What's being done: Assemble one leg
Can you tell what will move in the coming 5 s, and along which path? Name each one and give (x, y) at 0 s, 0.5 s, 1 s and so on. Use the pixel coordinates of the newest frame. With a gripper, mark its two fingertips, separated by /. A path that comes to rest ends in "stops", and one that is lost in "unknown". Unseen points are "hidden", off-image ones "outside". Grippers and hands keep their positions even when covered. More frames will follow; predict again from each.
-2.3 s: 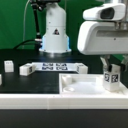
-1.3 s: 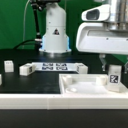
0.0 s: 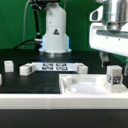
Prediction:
gripper: (107, 68)/(126, 74) (106, 68)/outside (104, 70)/outside (103, 72)/(126, 73) (109, 72)/(120, 72) (109, 72)/(121, 73) (109, 72)/(118, 74) (111, 71)/(116, 74) (109, 70)/(120, 75) (104, 70)/(126, 74) (105, 72)/outside

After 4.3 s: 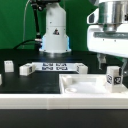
gripper: (105, 70)/(123, 75) (104, 70)/outside (105, 73)/outside (105, 74)/(127, 74) (111, 74)/(122, 74) (110, 74)/(121, 75) (110, 73)/(120, 75) (112, 72)/(119, 75) (109, 71)/(124, 76) (106, 71)/outside (106, 72)/outside

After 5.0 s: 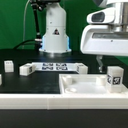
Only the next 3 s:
white leg with tags: (115, 80) (114, 80) (114, 80) (111, 79) (104, 79) stops
white square tabletop: (93, 86) (92, 86) (92, 86) (89, 85) (83, 85) stops
gripper: (106, 72)/outside (103, 73)/(127, 74) (110, 74)/(121, 74) (106, 73)/(117, 75) (98, 72)/(108, 74) (93, 71)/(115, 76) (93, 71)/(115, 76)

